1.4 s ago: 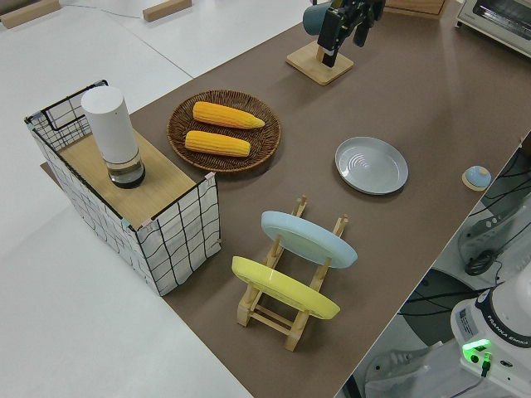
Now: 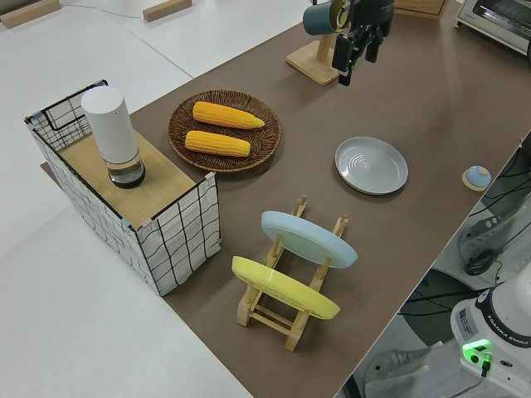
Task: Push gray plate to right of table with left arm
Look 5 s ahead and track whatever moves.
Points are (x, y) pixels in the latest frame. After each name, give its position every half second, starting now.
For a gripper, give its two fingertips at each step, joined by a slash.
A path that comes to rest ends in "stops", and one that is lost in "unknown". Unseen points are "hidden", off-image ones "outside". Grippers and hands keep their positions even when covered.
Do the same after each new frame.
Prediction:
gray plate: (372, 166) (372, 166) (372, 166) (372, 166) (372, 166) (372, 165) (374, 163) (383, 153) (394, 140) (413, 123) (429, 107)
black robot gripper: (344, 85)/(370, 61) (345, 126)/(370, 102) (347, 159)/(371, 135) (348, 181)/(372, 157) (349, 193)/(371, 169) (352, 192)/(368, 174) (358, 184)/(362, 179) (367, 173)/(371, 169) (380, 160)/(383, 156) (400, 142)/(403, 138) (418, 125)/(421, 121)

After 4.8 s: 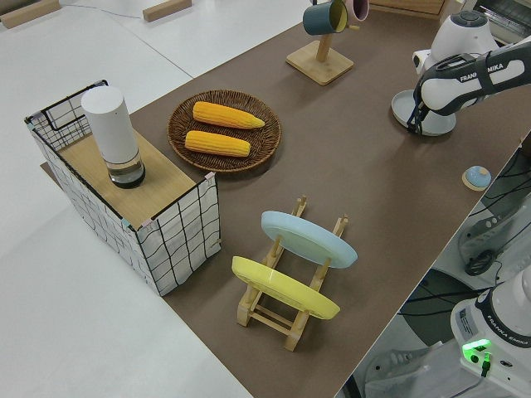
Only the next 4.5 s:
gray plate: (424, 113) (437, 98) (450, 82) (454, 79) stops
black robot gripper: (412, 131)/(416, 127) (427, 115)/(430, 112) (442, 100)/(444, 97) (444, 98)/(451, 89) (444, 98)/(457, 84) (430, 95)/(446, 78) (415, 92)/(433, 73) (395, 87)/(416, 67) (371, 79)/(395, 60) (348, 72)/(376, 54)

